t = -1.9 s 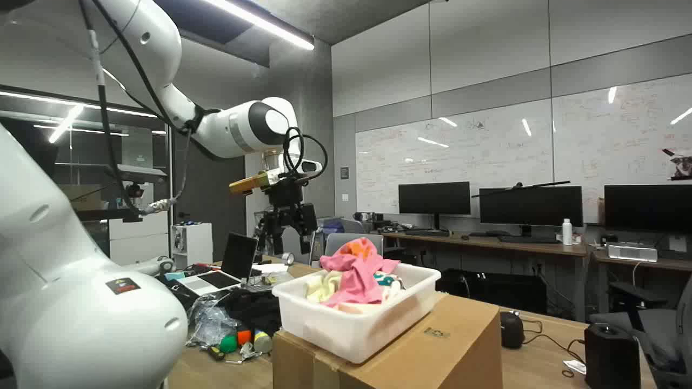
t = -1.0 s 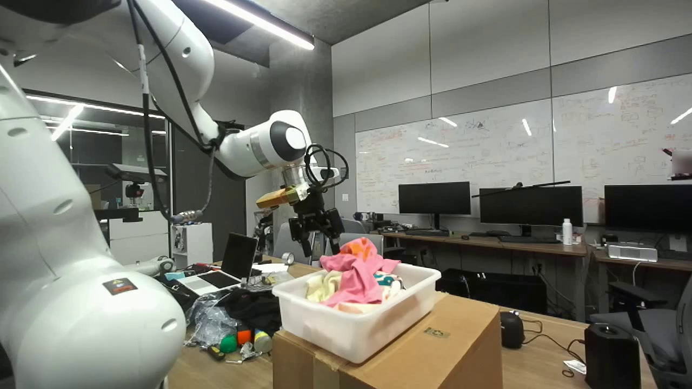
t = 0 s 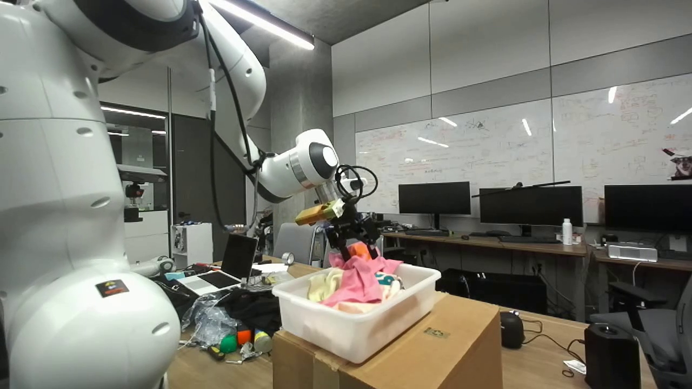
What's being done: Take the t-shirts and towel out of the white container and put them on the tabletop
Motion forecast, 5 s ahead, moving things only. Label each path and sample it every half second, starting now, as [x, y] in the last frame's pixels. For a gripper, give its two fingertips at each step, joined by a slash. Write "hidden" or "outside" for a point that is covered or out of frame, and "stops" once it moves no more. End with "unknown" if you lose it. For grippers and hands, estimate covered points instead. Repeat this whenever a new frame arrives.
pink t-shirt: [360, 274] [358, 275] [358, 277] [359, 276] [355, 259] [351, 241] [334, 228] [306, 219] [278, 216] [256, 246] [237, 249]
peach printed t-shirt: [368, 294] [368, 294] [368, 294] [366, 295] [363, 287] [359, 278] [343, 271] [314, 268] [289, 267] [283, 281] [271, 285]
gripper: [375, 257]/[349, 261] [367, 269]/[343, 268] [368, 274]/[345, 272] [364, 279]/[353, 278] [357, 275]/[354, 274] [356, 237]/[354, 236] [344, 178]/[342, 178] [309, 143]/[307, 143] [283, 191]/[281, 191] [268, 219]/[266, 220] [244, 224]/[241, 225]

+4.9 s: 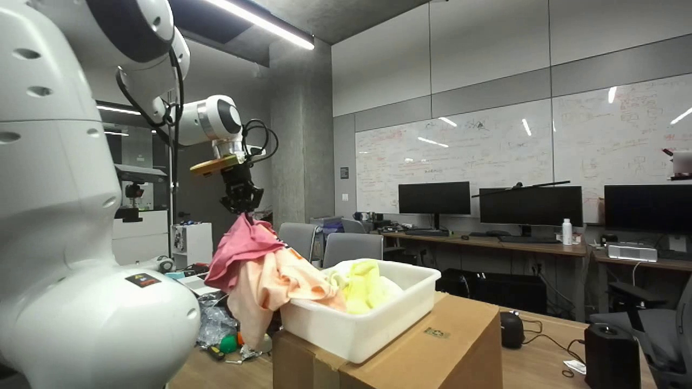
pink t-shirt: [240, 251] [230, 246] [230, 253] [232, 262] [232, 299] [232, 341] stops
peach printed t-shirt: [274, 286] [263, 280] [249, 288] [235, 297] [222, 313] [215, 327] stops
gripper: [251, 225]/[248, 225] [236, 221]/[233, 221] [240, 220]/[237, 220] [239, 217]/[237, 216] [253, 219]/[240, 216] [295, 221]/[275, 224] [329, 232]/[312, 236] [340, 248]/[324, 248] [355, 255]/[333, 256] [363, 261]/[334, 262] [365, 261]/[334, 264]

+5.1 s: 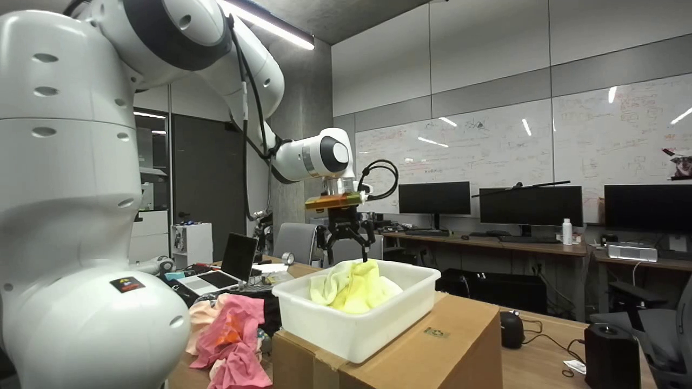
yellow towel: [355, 289] [355, 289] [356, 290] [357, 291] [358, 293] [359, 295] [360, 297] [361, 297] [362, 298] [362, 297] [359, 275]
gripper: [365, 261]/[333, 264] [367, 267]/[336, 269] [372, 275]/[341, 277] [376, 279]/[344, 281] [381, 285]/[350, 288] [384, 293]/[352, 296] [387, 300]/[355, 301] [391, 304]/[359, 306] [386, 309]/[368, 310] [380, 301]/[371, 302] [371, 263]/[363, 263]

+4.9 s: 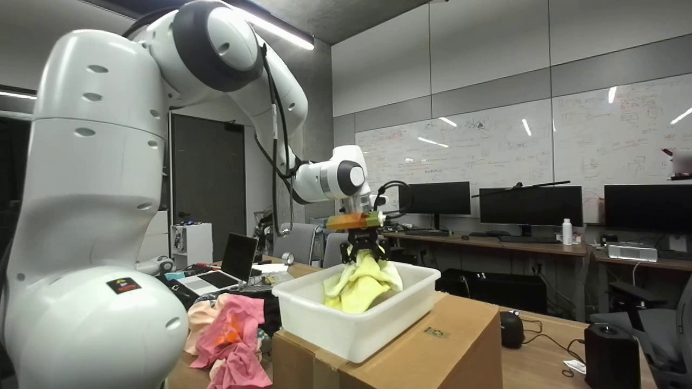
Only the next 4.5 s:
yellow towel: [362, 284] [350, 251] [326, 236] [301, 222] [258, 231] [254, 321] [252, 355] [251, 366] stops
gripper: [374, 275]/[366, 275] [359, 235]/[351, 236] [342, 216]/[335, 214] [312, 215]/[306, 212] [272, 227]/[267, 222] [276, 239]/[261, 227] [301, 243]/[279, 234] [321, 247]/[297, 246] [301, 228]/[273, 234] [310, 212]/[283, 216]

